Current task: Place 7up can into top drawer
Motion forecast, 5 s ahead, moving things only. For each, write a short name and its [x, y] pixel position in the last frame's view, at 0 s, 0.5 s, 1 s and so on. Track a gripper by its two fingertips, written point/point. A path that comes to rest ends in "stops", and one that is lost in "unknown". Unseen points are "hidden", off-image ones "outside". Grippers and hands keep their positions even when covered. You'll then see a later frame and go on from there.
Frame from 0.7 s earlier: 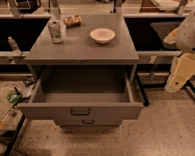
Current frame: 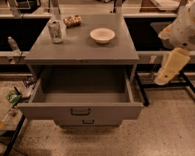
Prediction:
silver and green 7up can: [55, 32] [55, 32] [55, 32] [55, 32] [55, 32] [55, 32] [55, 32] [55, 32] [53, 31] [54, 31] [61, 30]
robot gripper: [158, 82]/[159, 36] [127, 58]/[136, 21] [100, 43]/[114, 13] [82, 37]/[99, 13] [76, 40]/[92, 19] [66, 41]/[83, 23] [56, 42]/[74, 26] [50, 38]/[65, 24] [46, 33]/[57, 22] [47, 30]/[55, 20] [55, 29]/[62, 19]

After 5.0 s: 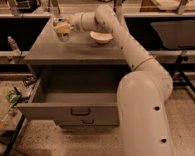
silver and green 7up can: [61, 30] [70, 31] [76, 41] [79, 54] [80, 63] [81, 72] [80, 79] [79, 84] [78, 89] [76, 90] [75, 91]
robot gripper: [55, 29]/[62, 19] [63, 29]/[72, 19] [69, 39]/[78, 29] [71, 53]/[82, 42] [72, 62]/[83, 52] [73, 72]/[84, 62] [73, 79]/[83, 69] [72, 85]/[82, 74] [71, 90]/[80, 80] [69, 93]/[78, 79] [67, 97]/[79, 77]

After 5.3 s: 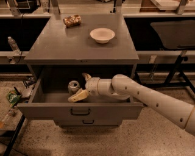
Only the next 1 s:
robot gripper: [69, 100]/[83, 74] [72, 94]/[85, 71] [74, 83]/[82, 70]

